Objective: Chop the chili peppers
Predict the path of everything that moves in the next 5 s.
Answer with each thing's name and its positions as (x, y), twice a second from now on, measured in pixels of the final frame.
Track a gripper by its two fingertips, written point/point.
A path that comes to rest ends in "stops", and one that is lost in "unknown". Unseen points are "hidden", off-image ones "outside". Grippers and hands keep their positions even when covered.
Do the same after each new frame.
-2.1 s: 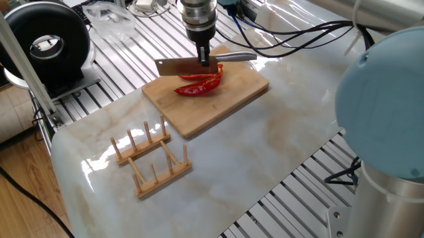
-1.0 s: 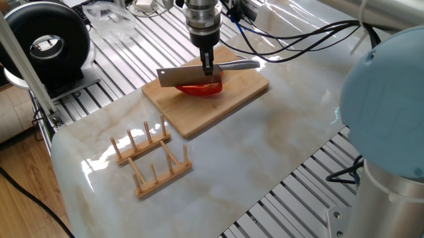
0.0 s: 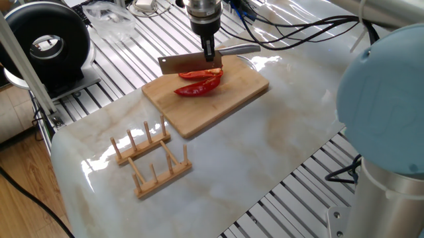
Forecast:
steel cleaver: (204, 60) (205, 61) (205, 65) (203, 68) (202, 71) (201, 70) (201, 70) (201, 73) (200, 76) (199, 80) (197, 83)
glossy red chili half: (199, 87) (199, 87) (199, 87) (199, 87) (199, 88) (198, 88) (198, 89) (198, 90) (198, 93) (197, 97) (196, 100)
gripper: (209, 60)/(209, 60) (209, 61)/(209, 61) (209, 66)/(209, 65) (208, 68)/(208, 68) (207, 71)/(207, 71) (206, 72)/(206, 72) (207, 69)/(207, 69) (206, 74)/(206, 74) (206, 77)/(206, 77) (204, 81)/(204, 81) (202, 85)/(202, 84)

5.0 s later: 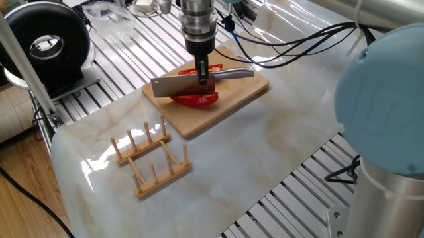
steel cleaver: (197, 83) (197, 85) (195, 77) (194, 61) (189, 56) (189, 57) (189, 58) (186, 59) stops
gripper: (202, 84)/(202, 84) (201, 87)/(201, 87) (200, 81)/(200, 81) (199, 65)/(199, 64) (193, 59)/(193, 59) (192, 61)/(193, 60) (190, 59)/(190, 59) (185, 61)/(185, 61) stops

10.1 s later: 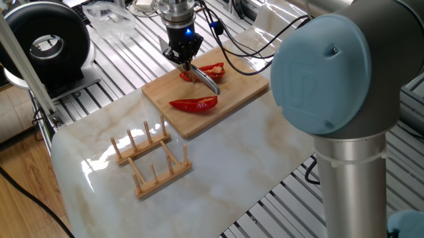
steel cleaver: (189, 67) (189, 67) (189, 67) (189, 67) (185, 65) (184, 64) (185, 65) (187, 66) (184, 59) (188, 56) (192, 57)
gripper: (188, 70)/(188, 69) (188, 70)/(189, 70) (189, 71)/(190, 70) (187, 70)/(188, 70) (182, 67)/(182, 67) (181, 68)/(181, 68) (184, 71)/(184, 71) (186, 69)/(186, 69) (185, 63)/(185, 63) (188, 61)/(188, 60) (192, 60)/(192, 60)

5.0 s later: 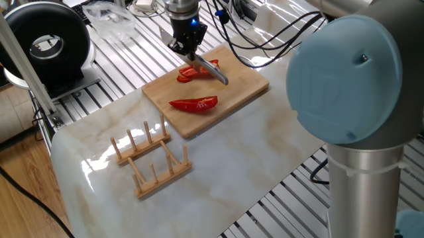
steel cleaver: (192, 57) (191, 58) (189, 60) (188, 58) (187, 56) (185, 55) (187, 58) (188, 61) (182, 63) (179, 64) (178, 66)
gripper: (192, 60)/(192, 59) (189, 60)/(189, 60) (187, 60)/(187, 60) (183, 61)/(184, 61) (184, 61)/(185, 60) (189, 57)/(189, 57) (192, 58)/(192, 58) (185, 60)/(186, 60) (177, 59)/(177, 59) (175, 62)/(175, 62) (174, 64)/(174, 64)

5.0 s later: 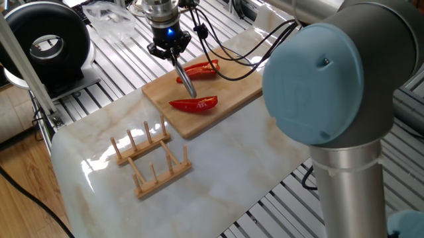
steel cleaver: (178, 66) (174, 67) (169, 69) (177, 64) (183, 61) (186, 62) stops
small red chili tip: (183, 79) (178, 81) (173, 83) stops
gripper: (174, 64)/(174, 64) (170, 66)/(170, 66) (165, 66)/(165, 66) (173, 63)/(173, 63) (182, 59)/(182, 59) (184, 59)/(185, 59) stops

